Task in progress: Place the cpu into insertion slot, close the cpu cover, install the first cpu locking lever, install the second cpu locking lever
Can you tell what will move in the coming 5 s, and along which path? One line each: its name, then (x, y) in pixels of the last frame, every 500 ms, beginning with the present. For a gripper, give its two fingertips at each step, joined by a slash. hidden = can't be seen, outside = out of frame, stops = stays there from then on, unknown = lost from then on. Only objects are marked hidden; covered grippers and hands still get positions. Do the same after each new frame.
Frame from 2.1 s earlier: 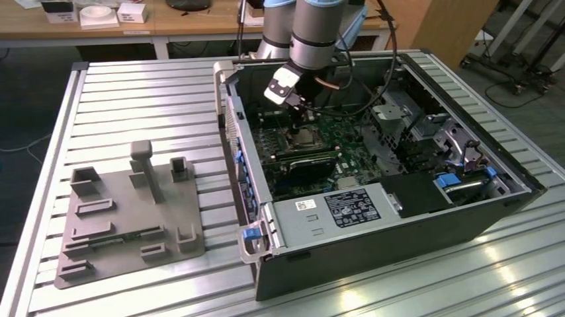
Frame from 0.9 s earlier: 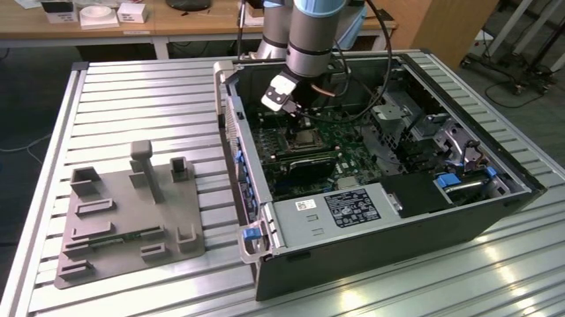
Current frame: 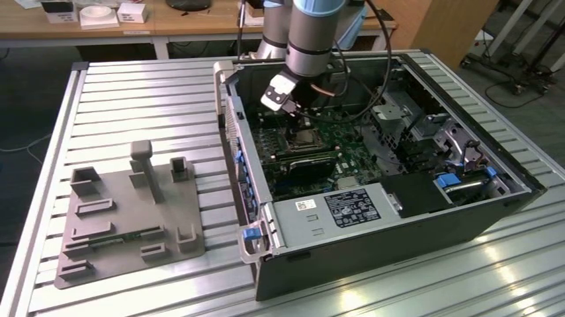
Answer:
gripper: (292, 140)/(292, 139) (292, 139)/(292, 139) (294, 138)/(294, 138) (299, 138)/(299, 137) (301, 137)/(301, 137) (302, 137)/(302, 137) (302, 137)/(302, 137) (302, 136)/(302, 136) stops

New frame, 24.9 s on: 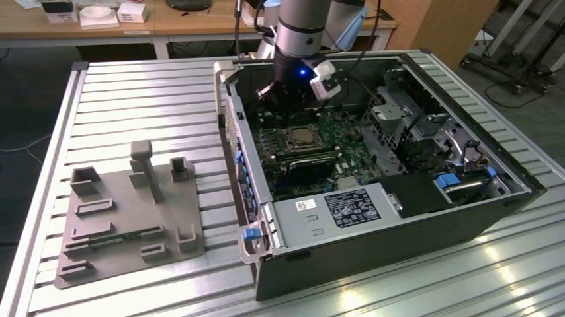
gripper: (284, 127)/(284, 127) (281, 128)/(281, 128) (278, 128)/(278, 128) (277, 128)/(277, 128) (277, 128)/(277, 128) (277, 128)/(277, 128) (277, 127)/(277, 127) (277, 126)/(276, 126) (277, 124)/(276, 124) stops

